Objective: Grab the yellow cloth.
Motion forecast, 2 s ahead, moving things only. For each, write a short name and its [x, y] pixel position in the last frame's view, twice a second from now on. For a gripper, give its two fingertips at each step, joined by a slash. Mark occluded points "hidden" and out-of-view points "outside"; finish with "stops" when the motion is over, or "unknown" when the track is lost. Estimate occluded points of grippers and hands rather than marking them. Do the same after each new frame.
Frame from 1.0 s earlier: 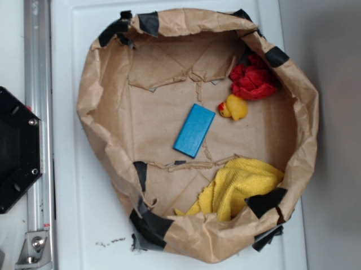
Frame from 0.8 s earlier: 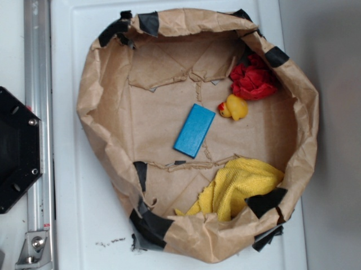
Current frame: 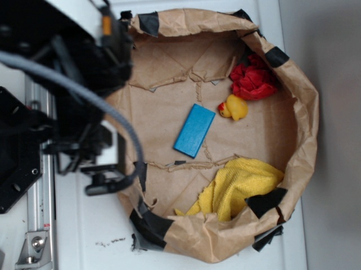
brown paper bag: [199, 133] [199, 133] [200, 133] [206, 135] [204, 133]
black robot gripper: [89, 117]/[121, 94] [161, 126]/[195, 104] [211, 184]/[248, 168] [224, 200]/[259, 193] [213, 191]/[240, 186]

